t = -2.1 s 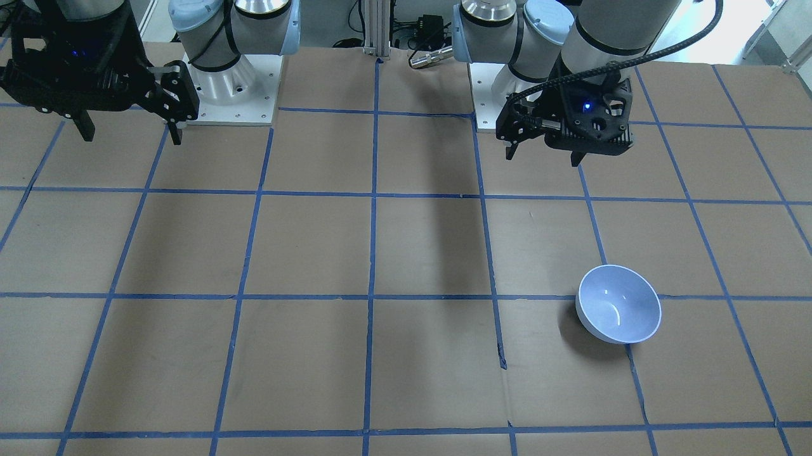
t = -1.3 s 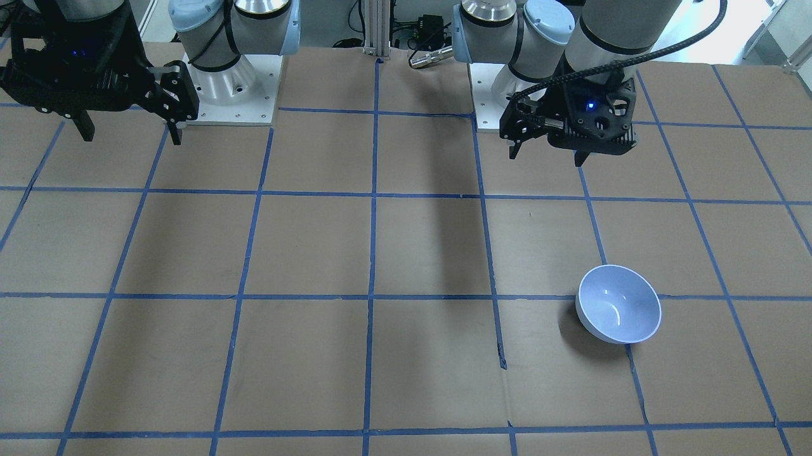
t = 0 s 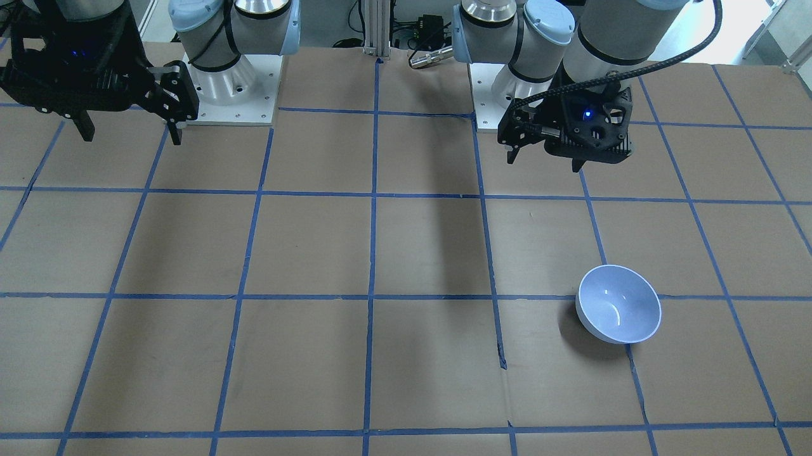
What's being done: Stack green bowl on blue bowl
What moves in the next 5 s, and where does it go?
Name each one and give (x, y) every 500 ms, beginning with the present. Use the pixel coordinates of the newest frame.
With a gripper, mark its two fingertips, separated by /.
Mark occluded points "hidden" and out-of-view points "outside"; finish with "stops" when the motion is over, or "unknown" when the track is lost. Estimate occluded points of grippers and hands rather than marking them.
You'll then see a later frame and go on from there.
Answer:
robot's left gripper: (570, 169)/(512, 160) (622, 185)/(563, 168) (702, 204)/(643, 180) (786, 231)/(726, 206) outside/(784, 239) outside outside outside outside outside outside

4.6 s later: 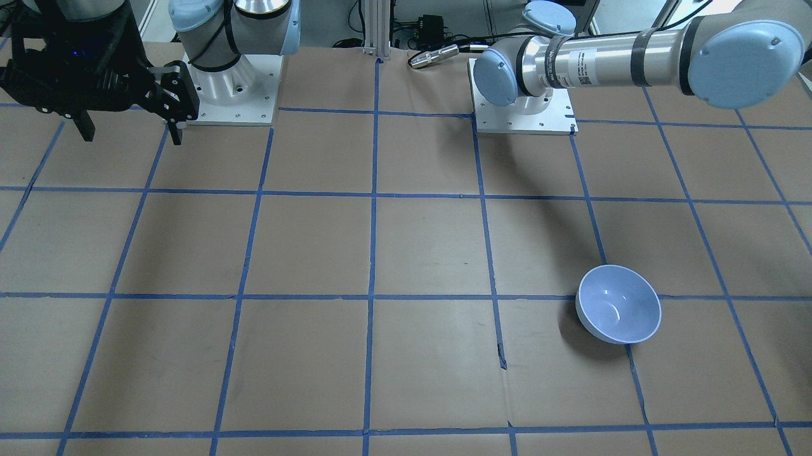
robot's left gripper: outside outside outside outside outside outside outside outside outside outside (791, 363)/(788, 359)

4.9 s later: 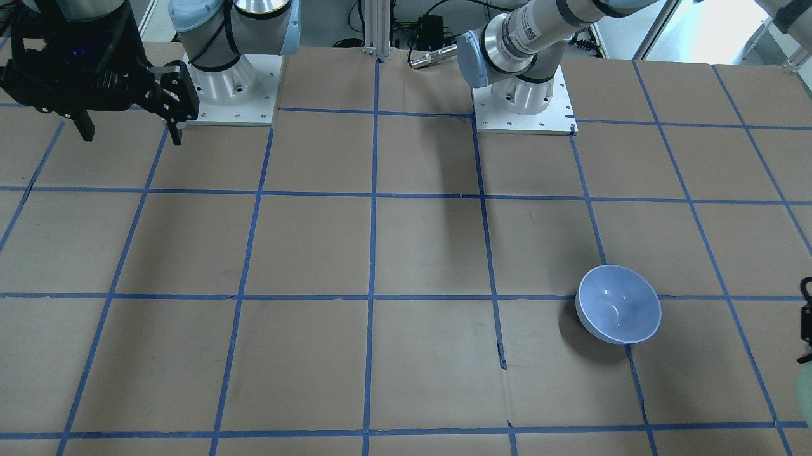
green bowl: (811, 390) (764, 364) (716, 337) (668, 310) (649, 307) (633, 306) (622, 304) stops
robot's left gripper: (811, 365)/(807, 361) (704, 336)/(700, 333) (641, 301)/(637, 298) (618, 283)/(614, 281) (612, 277)/(608, 275) (602, 272)/(599, 271) (608, 278)/(591, 269) (625, 288)/(577, 265) (613, 276)/(559, 262) (597, 253)/(540, 245) (588, 221)/(528, 217)

